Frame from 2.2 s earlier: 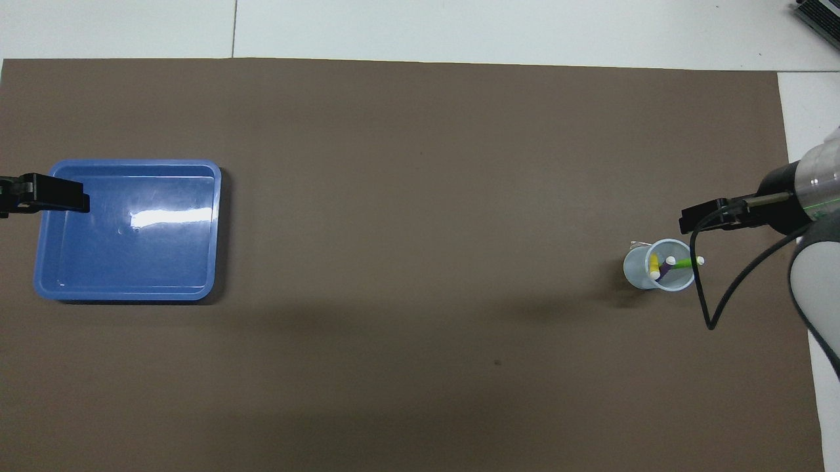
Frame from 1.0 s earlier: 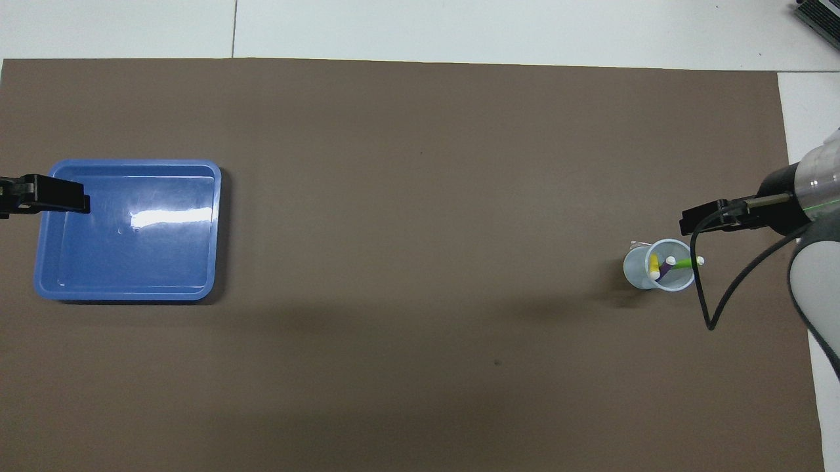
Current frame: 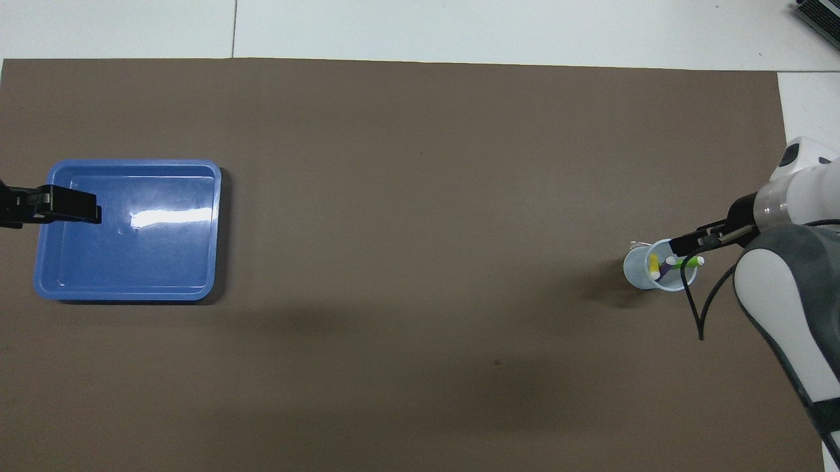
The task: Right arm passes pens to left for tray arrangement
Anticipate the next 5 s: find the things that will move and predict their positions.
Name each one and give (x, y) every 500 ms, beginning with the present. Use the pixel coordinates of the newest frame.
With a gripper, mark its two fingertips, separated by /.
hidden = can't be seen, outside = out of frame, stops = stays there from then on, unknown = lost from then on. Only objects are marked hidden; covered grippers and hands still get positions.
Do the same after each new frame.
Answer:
purple pen: (663, 270) (663, 270) (663, 270) (663, 270) (663, 270) (663, 270) (663, 270) (664, 269) (674, 261) (646, 249) (567, 244)
robot's left gripper: (91, 213)/(16, 218) (125, 219)/(57, 228) (221, 230)/(170, 258) (260, 269)/(218, 303) (268, 271)/(231, 316) (274, 260)/(246, 313) (283, 244)/(267, 302) (310, 253)/(296, 310) (309, 252)/(294, 310) (302, 249)/(289, 307) (309, 256)/(295, 314)
robot's right gripper: (716, 231)/(674, 245) (685, 244)/(669, 249) (673, 249)/(657, 254) (672, 254)/(652, 259) (670, 256)/(655, 260) (673, 256)/(658, 261) (672, 259)/(657, 264) (673, 260)/(664, 263) (691, 251)/(682, 255) (677, 226)/(668, 231) (567, 228)/(558, 227)

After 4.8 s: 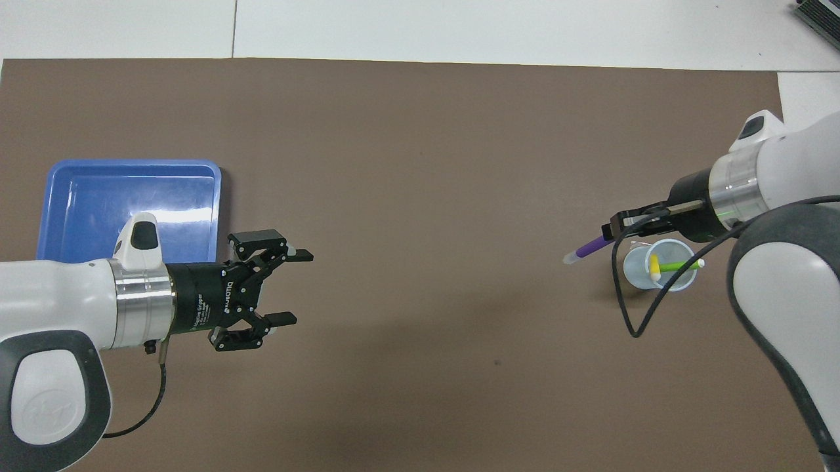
purple pen: (592, 246) (523, 240) (402, 240) (374, 241) (370, 241) (371, 240) (373, 239) (378, 239) (356, 272) (276, 287) (186, 281)
robot's left gripper: (306, 255)/(291, 313) (308, 234)/(304, 297) (326, 199)/(341, 256) (338, 197)/(357, 253) (358, 202)/(377, 258) (370, 213)/(381, 247) (377, 225)/(381, 237) (376, 224)/(380, 236) (363, 253)/(360, 264) (289, 284)/(279, 289) (190, 276)/(179, 277)
robot's right gripper: (611, 231)/(601, 233) (491, 232)/(482, 226) (410, 239)/(403, 230) (401, 242)/(395, 232) (402, 241)/(395, 232) (402, 241)/(395, 232) (403, 238)/(397, 229) (418, 251)/(394, 213) (524, 257)/(478, 234) (616, 262)/(564, 278) (670, 264)/(626, 291)

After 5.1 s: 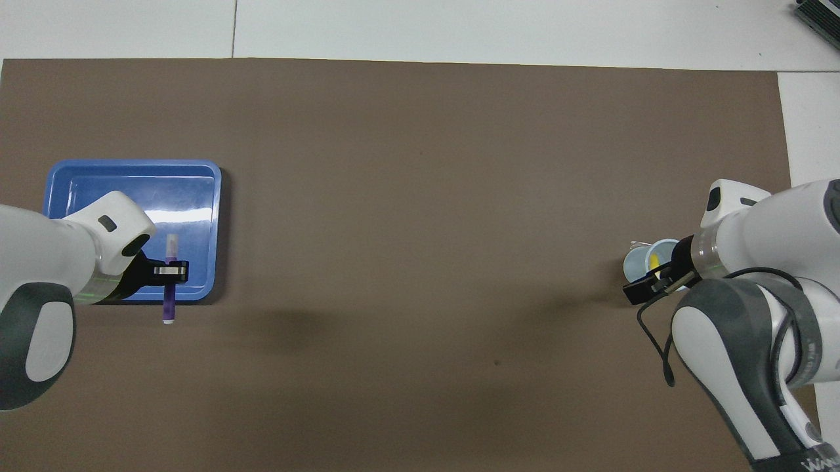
purple pen: (171, 279) (153, 259) (160, 239) (172, 233) stops
yellow pen: (654, 266) (654, 266) (654, 266) (654, 266) (654, 266) (654, 266) (655, 266) (665, 262) (685, 250) (565, 241) (457, 226)
robot's left gripper: (178, 276)/(167, 276) (164, 254)/(154, 254) (168, 236)/(158, 236) (180, 231)/(171, 231) (179, 228)/(169, 229) (183, 227)/(162, 227) (181, 222)/(161, 223) (169, 214)/(143, 215) (180, 203)/(138, 215) (202, 183)/(159, 217) (227, 169)/(202, 226)
robot's right gripper: (674, 264)/(630, 290) (673, 277)/(641, 291) (666, 275)/(637, 285) (666, 273)/(642, 281) (665, 272)/(646, 278) (664, 271)/(651, 275) (669, 270)/(658, 274) (690, 260)/(681, 266) (720, 249)/(710, 256) (599, 246)/(589, 249) (458, 238)/(448, 235)

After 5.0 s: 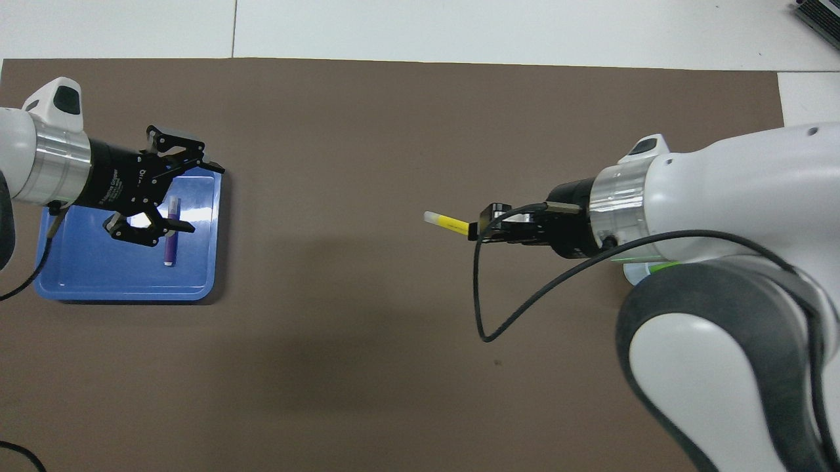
yellow pen: (454, 226) (382, 230) (325, 231) (316, 231) (317, 231) (320, 231) (316, 237) (300, 242) (213, 262) (127, 262) (94, 252)
robot's left gripper: (229, 170)/(204, 226) (270, 167)/(257, 232) (320, 177)/(311, 241) (333, 202)/(325, 253) (331, 213)/(325, 247) (326, 229)/(324, 242) (326, 230)/(323, 242) (309, 233)/(304, 245) (220, 261)/(210, 265) (130, 266)/(119, 265) (96, 252)/(85, 250)
robot's right gripper: (455, 238)/(444, 236) (363, 245)/(352, 240) (338, 252)/(327, 246) (339, 251)/(328, 245) (340, 250)/(330, 244) (344, 246)/(334, 240) (345, 246)/(333, 240) (400, 253)/(352, 228) (545, 259)/(494, 265) (672, 242)/(635, 279) (711, 236)/(698, 288)

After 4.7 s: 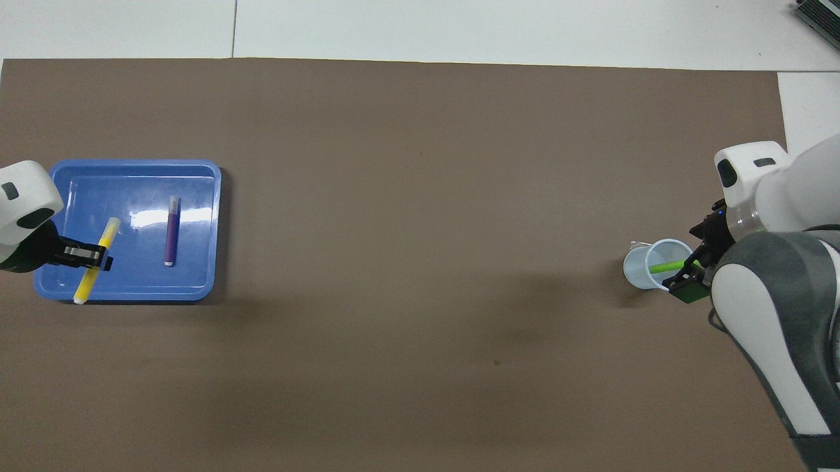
yellow pen: (97, 261) (91, 243) (102, 231) (120, 231) (127, 232) stops
green pen: (675, 266) (675, 266) (675, 266) (675, 266) (675, 266) (675, 266) (677, 266) (694, 264) (664, 270) (532, 277) (436, 267)
robot's left gripper: (104, 263)/(93, 262) (98, 241)/(88, 240) (115, 231)/(105, 230) (132, 234)/(123, 234) (140, 232)/(125, 231) (146, 228)/(117, 226) (124, 216)/(93, 215) (154, 199)/(123, 210) (202, 180)/(181, 211) (227, 168)/(222, 209) (281, 176)/(281, 230)
robot's right gripper: (695, 236)/(669, 284) (716, 236)/(709, 289) (700, 245)/(700, 283) (700, 253)/(699, 280) (693, 255)/(693, 277) (692, 262)/(692, 271) (697, 257)/(697, 266) (716, 256)/(716, 266) (706, 263)/(704, 273) (561, 278)/(554, 285) (463, 285)/(453, 288)

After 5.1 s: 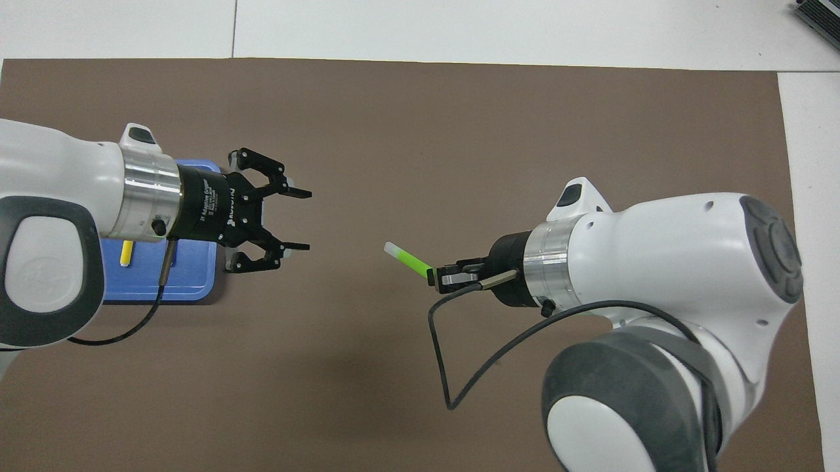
green pen: (412, 262) (361, 257) (360, 257) (360, 257) (359, 259) (357, 267) (355, 268) (305, 281) (207, 277) (128, 264) (91, 248)
robot's left gripper: (302, 193)/(301, 242) (353, 227)/(338, 272) (356, 244)/(341, 288) (364, 238)/(350, 281) (374, 253)/(365, 279) (372, 258)/(368, 269) (372, 259)/(367, 270) (317, 285)/(308, 290) (207, 277)/(196, 278) (109, 264)/(98, 264) (92, 247)/(81, 247)
robot's right gripper: (443, 277)/(433, 279) (386, 277)/(376, 277) (386, 276)/(375, 276) (386, 276)/(376, 276) (386, 276)/(376, 276) (385, 277)/(375, 277) (416, 269)/(378, 268) (546, 253)/(490, 256) (623, 248)/(566, 251) (678, 244)/(618, 252) (690, 235)/(630, 242)

